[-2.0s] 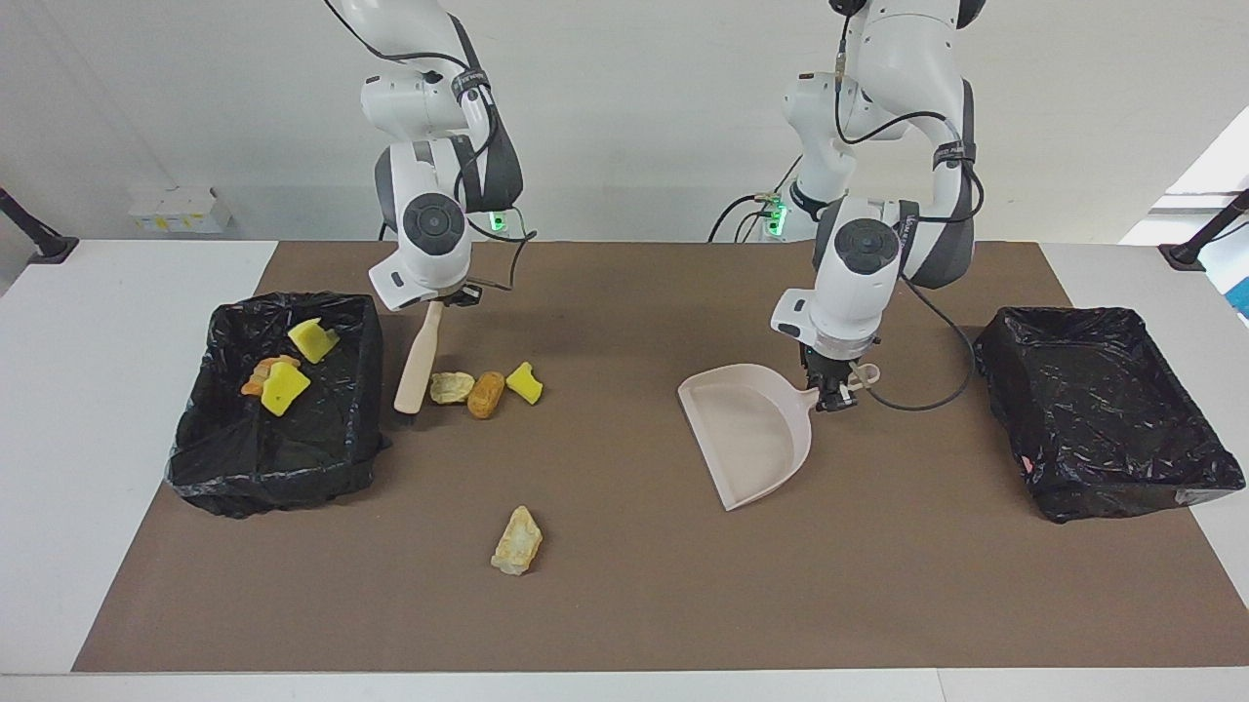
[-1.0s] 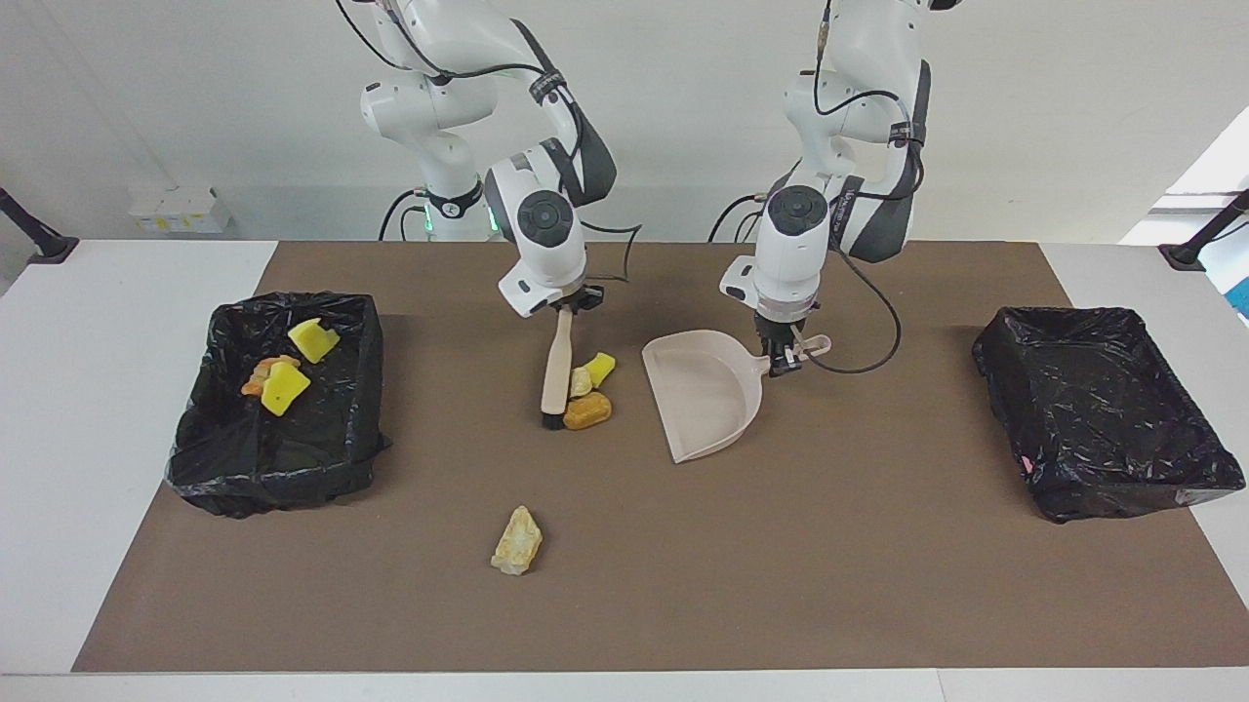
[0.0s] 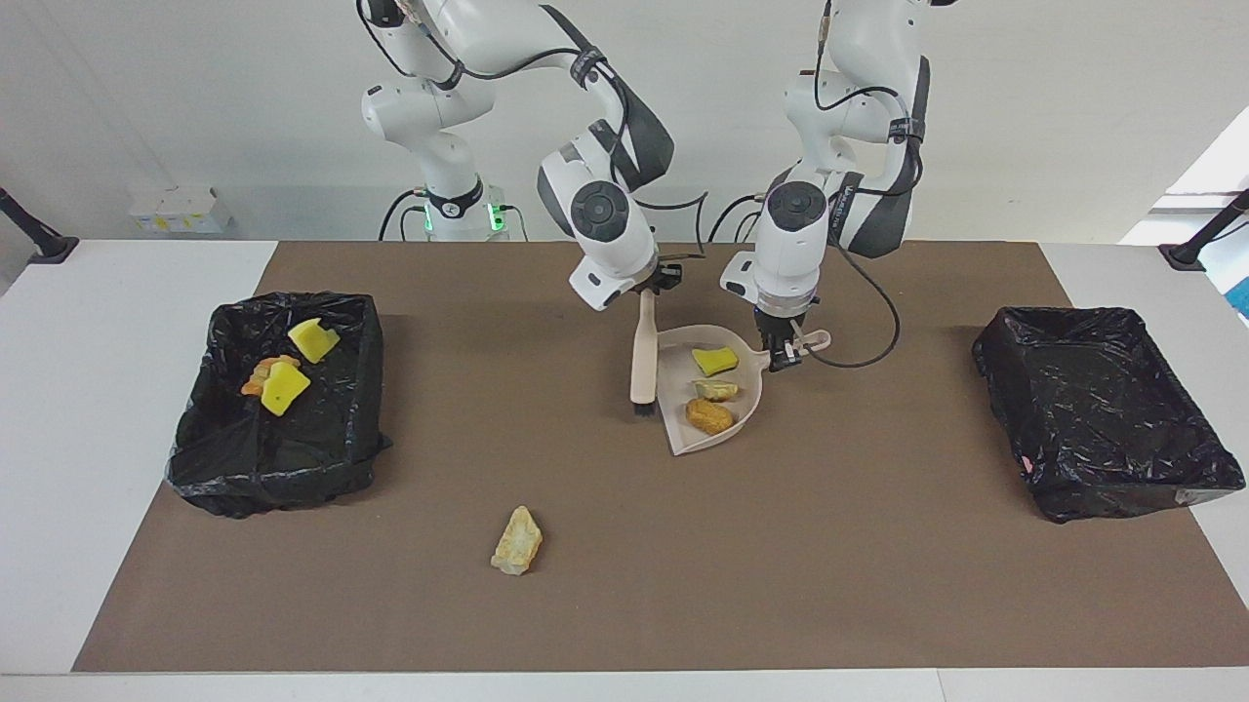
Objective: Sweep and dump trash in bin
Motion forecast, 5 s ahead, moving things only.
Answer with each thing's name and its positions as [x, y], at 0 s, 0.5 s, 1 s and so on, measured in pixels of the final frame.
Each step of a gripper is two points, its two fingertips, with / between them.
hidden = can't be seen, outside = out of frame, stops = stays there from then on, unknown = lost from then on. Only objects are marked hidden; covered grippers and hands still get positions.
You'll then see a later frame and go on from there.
wooden hand brush: [646, 347] [539, 382] [493, 450] [474, 508] [509, 511] [594, 448] [661, 401] [658, 383] [651, 364] [673, 329] [694, 297]
pale pink dustpan: [708, 386] [708, 386] [711, 387] [712, 388] [712, 388] [720, 393] [727, 396] [748, 397] [787, 399] [892, 397] [1045, 376]
yellow sponge piece: [714, 361] [714, 361] [717, 362] [718, 363] [718, 363] [726, 366] [733, 368] [754, 372] [791, 375] [886, 369] [1030, 345]
orange-brown nugget: [708, 415] [710, 415] [714, 418] [716, 419] [718, 419] [728, 424] [735, 427] [752, 430] [788, 435] [900, 437] [1065, 415]
small beige scrap: [716, 390] [716, 390] [719, 391] [720, 392] [722, 392] [730, 395] [738, 399] [757, 403] [794, 407] [900, 403] [1054, 380]
beige wedge-shaped scrap: [515, 540] [515, 540] [518, 540] [518, 537] [537, 510] [618, 446] [684, 396] [712, 390] [748, 393] [851, 392] [1002, 371]
robot's left gripper: [769, 356]/[775, 369] [769, 356]/[776, 369] [773, 357]/[780, 371] [773, 357]/[780, 371] [774, 358]/[781, 371] [784, 360]/[791, 374] [790, 362]/[798, 375] [806, 367]/[813, 381] [843, 378]/[850, 393] [952, 367]/[963, 383] [1124, 332]/[1142, 347]
robot's right gripper: [639, 291]/[653, 291] [527, 320]/[542, 320] [436, 376]/[452, 374] [433, 464]/[449, 459] [460, 463]/[475, 458] [550, 405]/[563, 399] [631, 343]/[644, 339] [647, 322]/[660, 320] [624, 305]/[638, 305] [666, 274]/[680, 274] [679, 249]/[692, 249]

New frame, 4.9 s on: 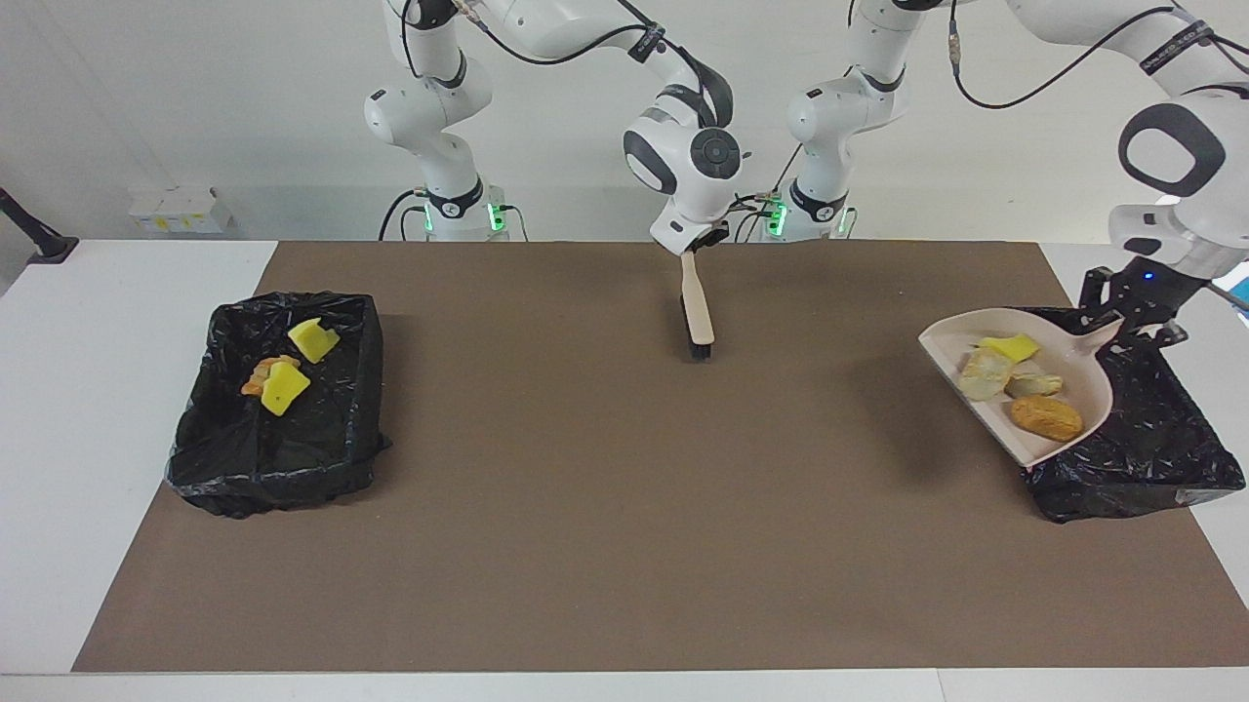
pale pink dustpan: [1025, 378] [1110, 370] [1176, 361] [1217, 342] [1206, 339] [1208, 332] [1221, 297] [1174, 298] [1015, 363] [862, 418] [753, 438]
yellow sponge piece: [1009, 347] [1097, 338] [1165, 332] [1192, 324] [1163, 331] [1155, 337] [1152, 320] [1068, 331] stops
orange-brown nugget: [1046, 417] [1126, 407] [1177, 400] [1130, 439] [1101, 460] stops
small beige scrap: [1034, 382] [1118, 372] [1171, 367] [1153, 402] [1142, 423] stops
beige wedge-shaped scrap: [984, 372] [1059, 366] [1093, 374] [1079, 401] [1075, 417] stops
robot's left gripper: [1088, 338]/[1105, 353] [1210, 323]/[1229, 337] outside outside outside outside outside outside [1071, 289]/[1093, 299] [869, 355]/[889, 360] [751, 370]/[769, 373]
robot's right gripper: [679, 251]/[692, 250] [665, 257]/[705, 258] [616, 283]/[669, 280] [514, 307]/[573, 299] [405, 331]/[472, 320] [312, 314]/[385, 313] [275, 280]/[348, 283] [281, 276]/[352, 278] [282, 280]/[353, 281] [270, 279]/[340, 282] [279, 280]/[350, 281]

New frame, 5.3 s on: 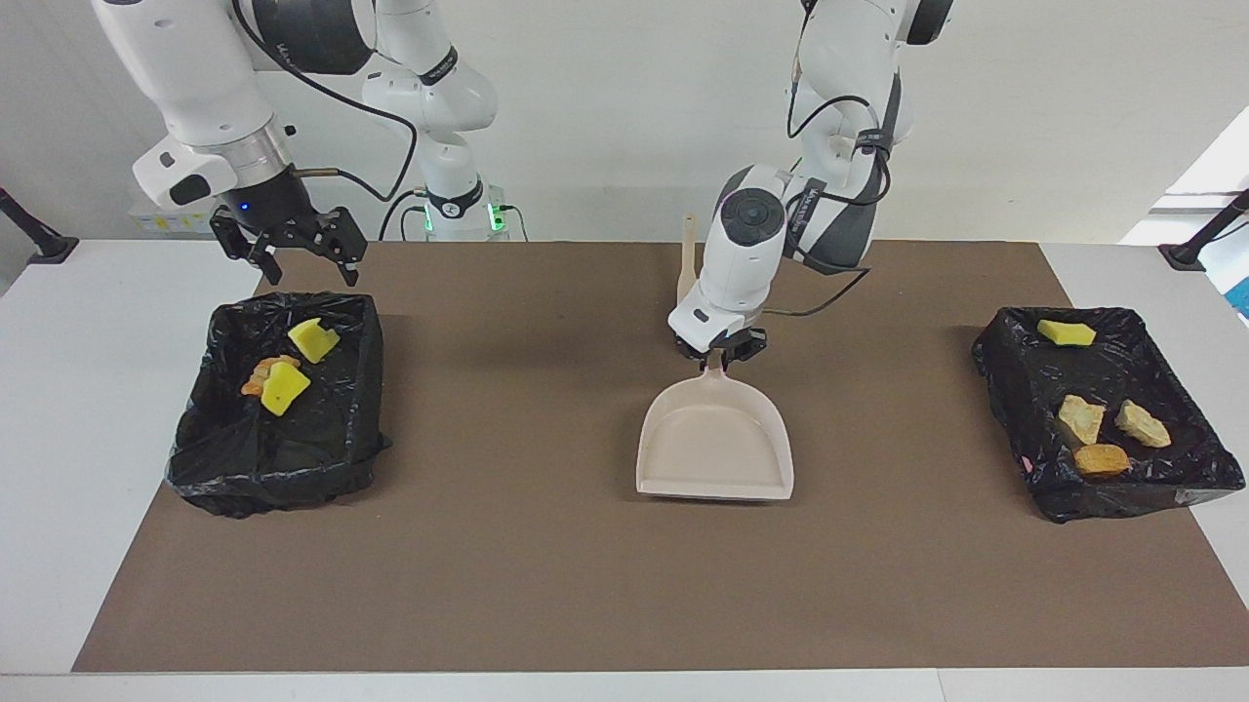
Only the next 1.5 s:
robot's left gripper: [704, 366]/[722, 367] [674, 381]/[711, 381] [749, 367]/[808, 368] [905, 267]/[973, 273]

